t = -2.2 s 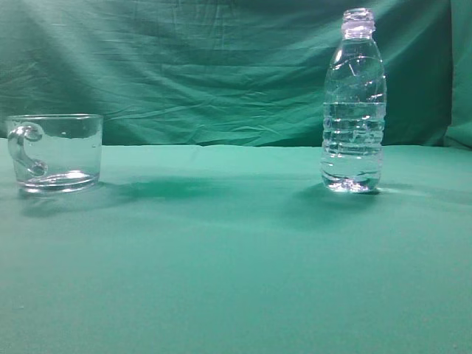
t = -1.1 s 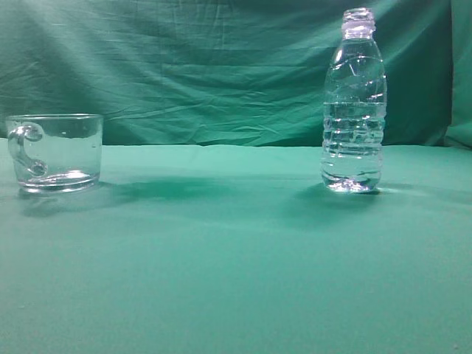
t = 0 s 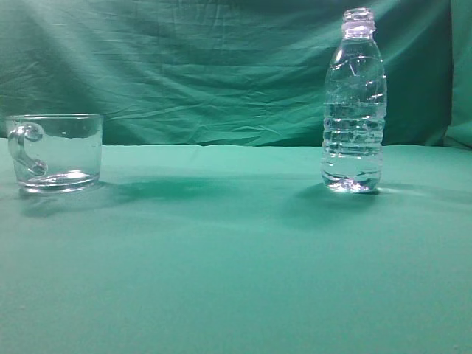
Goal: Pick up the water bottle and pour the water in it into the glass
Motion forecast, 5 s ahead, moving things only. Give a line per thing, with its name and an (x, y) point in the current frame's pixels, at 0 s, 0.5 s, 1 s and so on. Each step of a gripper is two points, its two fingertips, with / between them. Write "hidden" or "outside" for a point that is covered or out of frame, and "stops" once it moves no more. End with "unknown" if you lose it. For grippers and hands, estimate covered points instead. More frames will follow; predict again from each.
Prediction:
clear plastic water bottle: (355, 102) (355, 102) (355, 102) (355, 102) (355, 102) (352, 102) (349, 102) (331, 73) (283, 19) (216, 34) (161, 74)
robot's right gripper: outside outside outside (367, 45)/(420, 48) (319, 97)/(366, 99) (312, 120)/(349, 119) (318, 121)/(344, 120) (304, 109)/(326, 107) (263, 41)/(282, 38) (205, 34)/(219, 25) (164, 108)/(172, 93)

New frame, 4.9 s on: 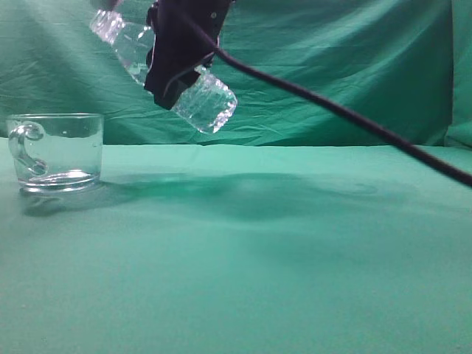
clear plastic water bottle: (164, 72) (152, 81) (150, 72) (149, 68) (148, 67) (146, 65) (204, 41) (277, 13) (339, 15) (370, 51) (362, 91)
robot's right gripper: (164, 93)/(173, 79) (157, 106)/(161, 89) (160, 92)/(156, 73) (158, 86)/(151, 67) (158, 86)/(150, 67) (157, 86)/(151, 67) (140, 69)/(157, 60) (224, 2)/(245, 5) outside/(344, 1) (331, 81)/(344, 81) (330, 110)/(344, 111)

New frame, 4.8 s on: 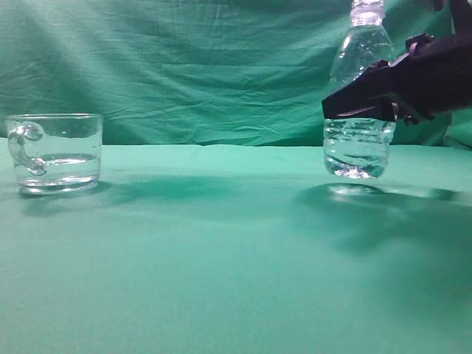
clear plastic water bottle: (361, 86) (365, 101) stops
robot's right gripper: (326, 106)/(340, 106) (332, 121)/(346, 121) (320, 113)/(351, 121) (335, 8)/(373, 25) outside outside stops

